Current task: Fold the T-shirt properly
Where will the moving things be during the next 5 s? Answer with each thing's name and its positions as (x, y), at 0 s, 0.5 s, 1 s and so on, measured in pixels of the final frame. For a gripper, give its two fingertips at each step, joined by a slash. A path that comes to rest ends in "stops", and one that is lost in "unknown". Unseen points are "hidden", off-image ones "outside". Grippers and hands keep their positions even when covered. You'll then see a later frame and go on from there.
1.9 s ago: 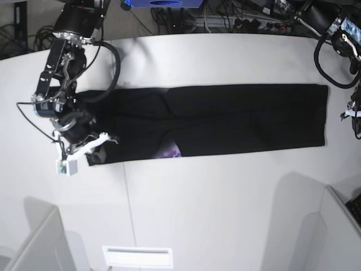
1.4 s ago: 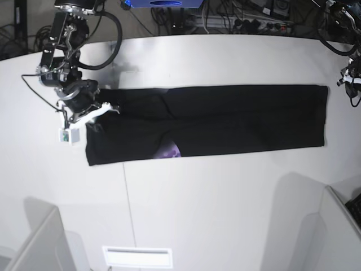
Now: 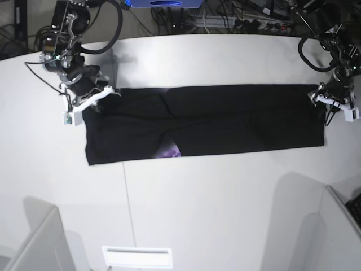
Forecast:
black T-shirt with sun print: (203, 121) (203, 121) (209, 122) (204, 122) (188, 123) (183, 123) stops
robot's left gripper: (329, 115)/(311, 122) (319, 120)/(316, 122) (331, 130)/(330, 130) (302, 136)/(300, 136) (254, 132)/(252, 132) (224, 138)/(222, 137) (211, 135)/(209, 134) (212, 136)/(208, 135) (191, 131)/(166, 120) (235, 122)/(235, 122) (302, 92)/(302, 92)
robot's right gripper: (104, 115)/(104, 115) (105, 110)/(105, 110) (104, 111)/(104, 111) (105, 110)/(105, 110) (105, 110)/(105, 110) (104, 110)/(104, 110) (104, 111)/(104, 111) (104, 113)/(104, 113) (103, 123)/(103, 123) (117, 141)/(100, 136) (114, 136)/(98, 130)

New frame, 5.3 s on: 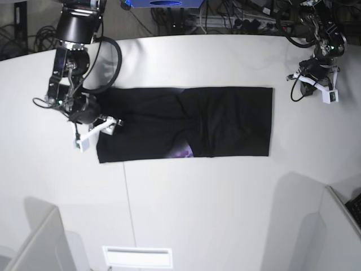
black T-shirt with sun print: (182, 123) (182, 123) (177, 123) (173, 124) (181, 124) (191, 124) (199, 124) (207, 125) (208, 124) stops
gray cloth: hidden hidden hidden hidden hidden hidden hidden hidden (8, 177) (9, 170) (9, 162)
robot's left gripper: (303, 97)/(303, 97) (295, 122)/(295, 122) (273, 127)/(273, 127) (245, 133)/(245, 133) (244, 133)/(244, 133) (245, 131)/(245, 131) (251, 126)/(251, 126) (253, 123)/(253, 123) (267, 115)/(267, 115) (285, 107)/(285, 107) (285, 103)/(285, 103)
robot's right gripper: (120, 133)/(104, 127) (118, 130)/(111, 126) (107, 130)/(105, 129) (113, 146)/(111, 145) (129, 151)/(126, 151) (159, 148)/(156, 148) (185, 142)/(183, 142) (208, 144)/(205, 144) (220, 143)/(217, 144) (233, 130)/(230, 131) (230, 133)/(227, 134)

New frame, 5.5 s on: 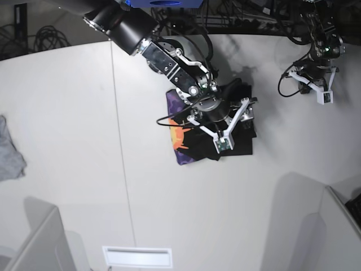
robot's left gripper: (300, 93)/(300, 93) (309, 87)/(309, 87) (316, 83)/(316, 83) (315, 84)/(315, 84) (315, 80)/(315, 80) (315, 81)/(315, 81) (315, 81)/(315, 81) (306, 87)/(306, 87) (291, 107)/(291, 107) (288, 119)/(263, 119) (270, 123)/(248, 125)
robot's right gripper: (246, 131)/(221, 136) (262, 123)/(239, 130) (272, 125)/(253, 135) (199, 145)/(199, 145) (211, 145)/(211, 145) (256, 144)/(256, 144) (207, 144)/(207, 144) (196, 129)/(196, 129) (170, 128)/(170, 128) (145, 120)/(145, 120) (142, 120)/(142, 120)

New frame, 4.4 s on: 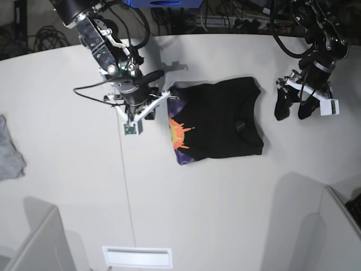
black T-shirt with sun print: (215, 120) (215, 120) (215, 120) (215, 120) (213, 119) (208, 116) (197, 112) (186, 107) (180, 99) (171, 99) (169, 101)
robot's left gripper: (296, 119)/(274, 119) (274, 122)/(252, 123) (264, 123)/(243, 127) (252, 127)/(233, 132) (244, 123)/(241, 124) (236, 123)/(233, 123) (218, 129)/(215, 128) (198, 133)/(195, 130) (182, 127)/(181, 123) (164, 129)/(164, 125) (163, 128)/(162, 124)
robot's right gripper: (149, 121)/(149, 121) (141, 120)/(141, 120) (140, 119)/(140, 119) (140, 118)/(140, 118) (138, 119)/(138, 119) (106, 115)/(106, 115) (84, 107)/(83, 107) (77, 102)/(77, 102) (75, 100)/(75, 100) stops

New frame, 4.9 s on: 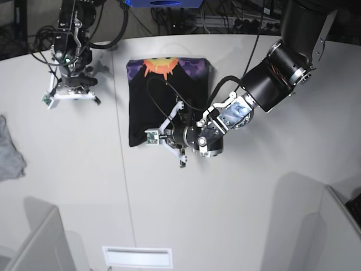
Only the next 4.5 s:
robot's left gripper: (163, 128)/(163, 124) (163, 142)/(163, 128) (143, 185)/(139, 160) (205, 159)/(205, 158) (229, 91)/(229, 91) (252, 44)/(252, 44) (252, 0)/(252, 0) outside outside outside
robot's right gripper: (75, 100)/(75, 100) (75, 100)/(75, 100) (76, 99)/(76, 99) (62, 100)/(62, 100) (64, 80)/(64, 80) (77, 42)/(77, 42) (84, 3)/(84, 3) outside outside outside

